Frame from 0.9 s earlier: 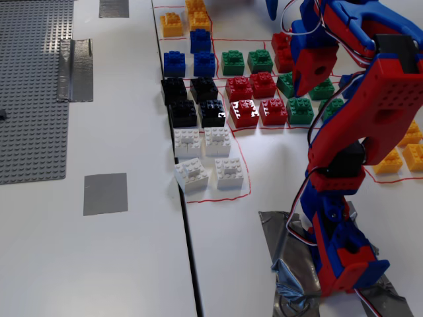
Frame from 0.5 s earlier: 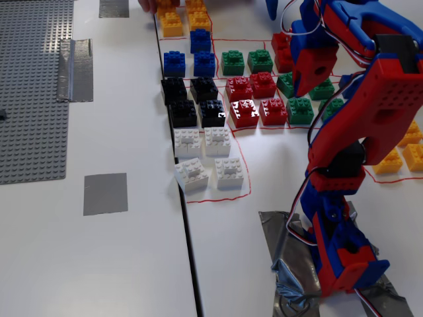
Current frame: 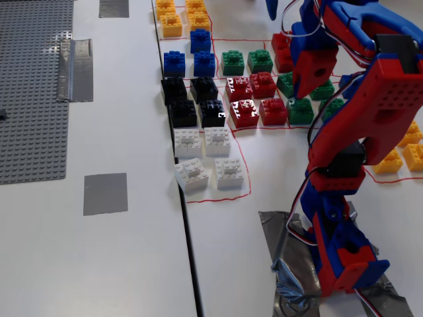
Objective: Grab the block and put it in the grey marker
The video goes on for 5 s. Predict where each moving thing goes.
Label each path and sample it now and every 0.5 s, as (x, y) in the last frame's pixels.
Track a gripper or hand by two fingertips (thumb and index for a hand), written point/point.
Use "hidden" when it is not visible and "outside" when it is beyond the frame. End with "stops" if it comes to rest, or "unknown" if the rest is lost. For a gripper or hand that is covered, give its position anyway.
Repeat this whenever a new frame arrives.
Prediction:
green block: (332, 111) (332, 111) (332, 111) (332, 111) (332, 111) (332, 111) (332, 111) (330, 113) (323, 88) (220, 70) (147, 113)
green block: hidden hidden hidden hidden hidden hidden (260, 24) (257, 40) stops
red and blue gripper: (293, 95)/(297, 99) (302, 97)/(305, 101) (332, 95)/(336, 100) (348, 94)/(354, 100) (342, 94)/(354, 104) (328, 92)/(355, 108) (326, 104)/(357, 115) (321, 107)/(347, 116) (313, 78)/(331, 90) (204, 63)/(233, 79) (128, 114)/(164, 123)
hand on the left: outside outside outside outside outside (244, 34)/(225, 38) (277, 28)/(263, 32) (271, 34)/(261, 40) outside outside outside

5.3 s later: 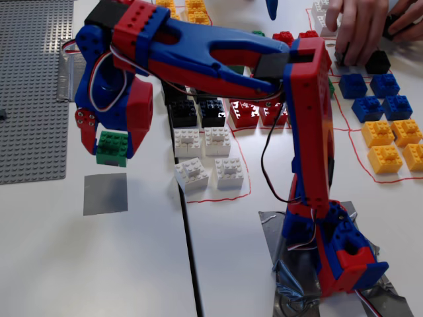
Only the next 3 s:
green block: (112, 148) (100, 180) (114, 192) stops
black block: (393, 26) (387, 24) (373, 45) (371, 44) (371, 44) hidden hidden
red and blue gripper: (91, 153)/(130, 157) (81, 186)/(117, 187) (75, 188)/(131, 188) (97, 172)/(106, 176) (144, 96)/(152, 102) (224, 51)/(231, 57) (299, 46)/(304, 52)
hand on the left: (364, 62)/(351, 63) (393, 32)/(372, 38) (381, 38)/(373, 50) outside outside outside outside

